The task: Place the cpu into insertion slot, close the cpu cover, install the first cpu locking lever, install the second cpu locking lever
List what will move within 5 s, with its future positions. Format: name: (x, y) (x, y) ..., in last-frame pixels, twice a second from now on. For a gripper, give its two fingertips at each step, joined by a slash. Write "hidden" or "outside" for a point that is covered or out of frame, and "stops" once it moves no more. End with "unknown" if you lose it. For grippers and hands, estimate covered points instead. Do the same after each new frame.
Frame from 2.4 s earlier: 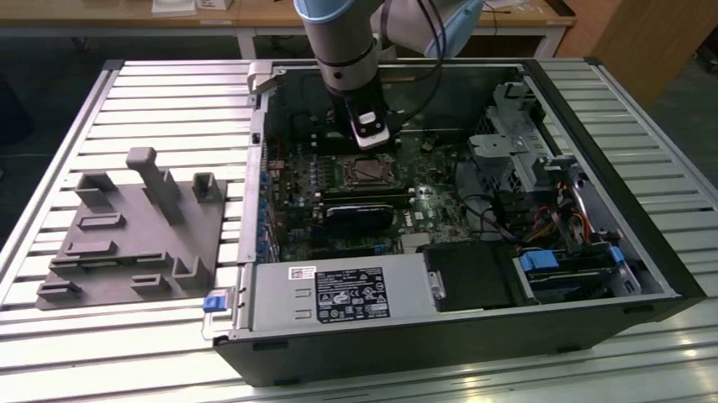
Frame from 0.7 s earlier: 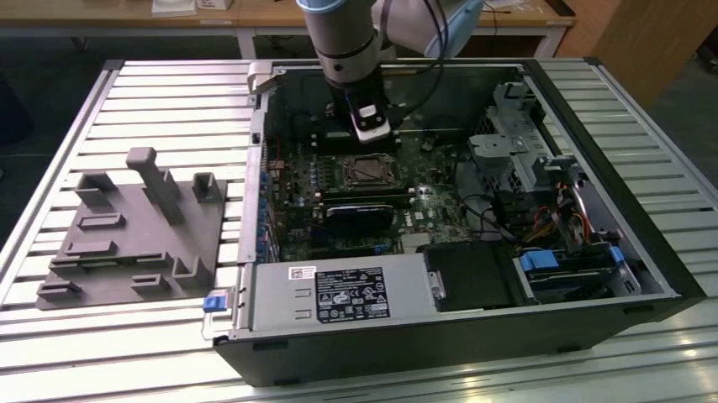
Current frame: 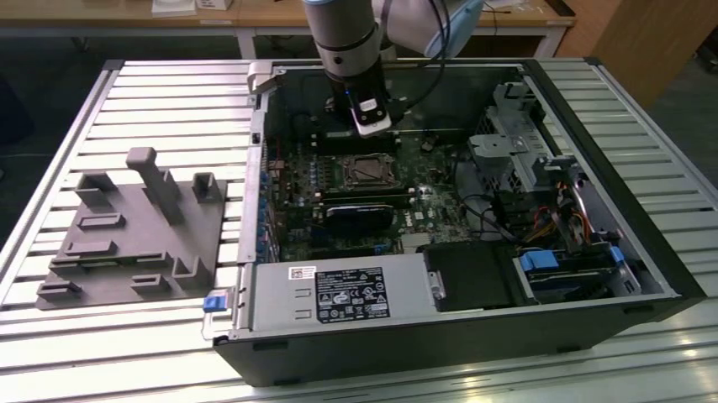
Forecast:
gripper: (373, 146)/(373, 146) (372, 148)/(372, 148) (371, 152)/(370, 152) (371, 158)/(370, 158) (371, 164)/(370, 164) (370, 170)/(370, 170) (369, 172)/(369, 171) (369, 171)/(369, 171) (370, 164)/(370, 164) stops

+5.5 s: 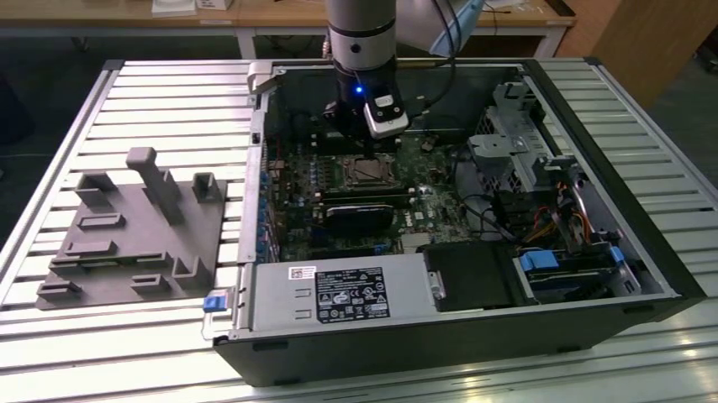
gripper: (371, 161)/(371, 161) (371, 161)/(371, 161) (371, 160)/(371, 160) (372, 158)/(371, 158) (372, 159)/(371, 159) (373, 165)/(372, 164) (374, 170)/(374, 170) (375, 175)/(374, 175) (374, 179)/(374, 179) (372, 181)/(372, 180) (369, 183)/(368, 183)

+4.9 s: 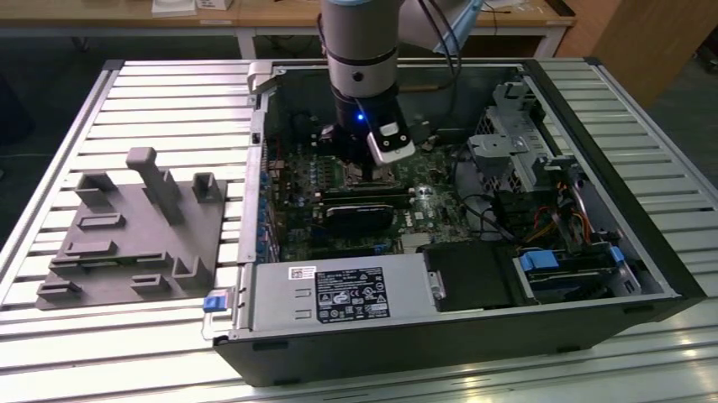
gripper: (370, 183)/(369, 182) (364, 185)/(364, 185) (361, 187)/(361, 187) (359, 189)/(359, 189) (355, 190)/(355, 190) (352, 190)/(352, 190) stops

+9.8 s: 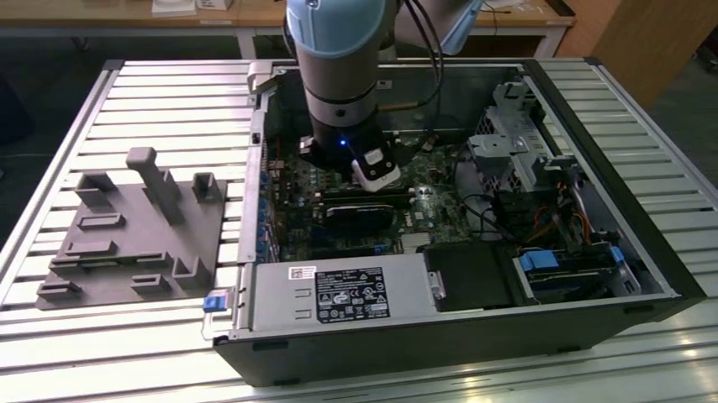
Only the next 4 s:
gripper: (349, 182)/(349, 182) (352, 181)/(351, 181) (354, 180)/(353, 180) (357, 181)/(357, 181) (362, 181)/(361, 182) (369, 180)/(369, 180) (372, 178)/(372, 178) stops

